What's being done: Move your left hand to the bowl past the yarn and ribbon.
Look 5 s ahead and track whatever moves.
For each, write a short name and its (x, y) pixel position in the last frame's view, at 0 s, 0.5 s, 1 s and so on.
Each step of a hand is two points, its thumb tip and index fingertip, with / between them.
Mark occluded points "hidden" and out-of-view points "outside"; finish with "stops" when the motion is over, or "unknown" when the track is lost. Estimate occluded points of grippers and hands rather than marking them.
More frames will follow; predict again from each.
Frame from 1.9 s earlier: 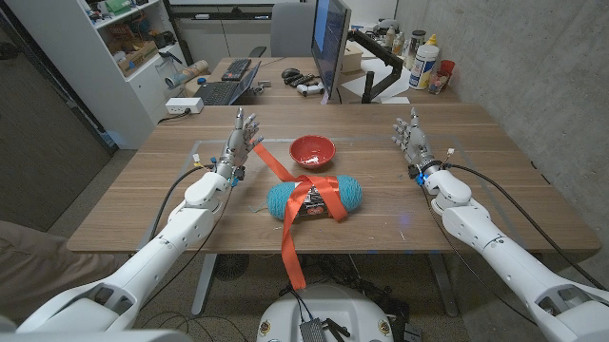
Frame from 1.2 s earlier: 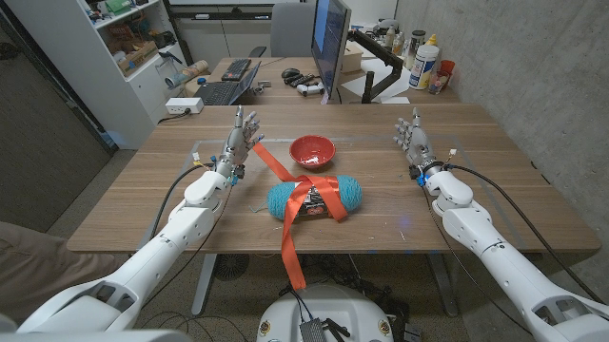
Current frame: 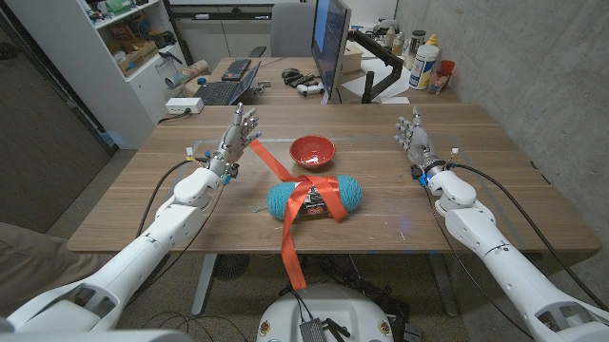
left robot hand: (242, 105)/(255, 109) (247, 104)/(258, 107) (253, 104)/(261, 105) (259, 104)/(265, 104) (264, 108)/(266, 102) (271, 112)/(272, 100) (278, 116)/(278, 99) (286, 120)/(284, 97) (292, 125)/(291, 99) (296, 132)/(296, 104) (299, 138)/(301, 112)

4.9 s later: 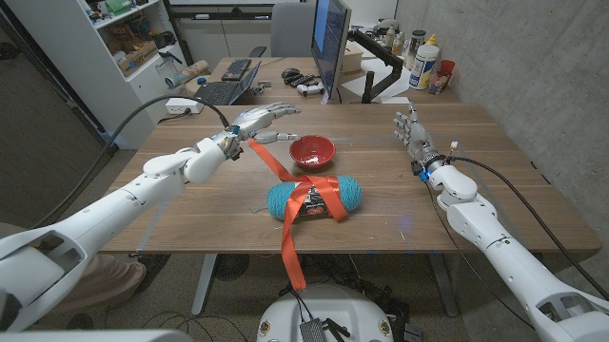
left robot hand: (298, 137)/(300, 111) (302, 144)/(304, 118) (303, 151)/(306, 121) (306, 156)/(309, 125) (307, 158)/(309, 128) (307, 159)/(309, 131) (307, 161)/(309, 133) (308, 161)/(309, 133) (310, 163)/(313, 134) (314, 165)/(318, 136) (318, 167)/(321, 139)

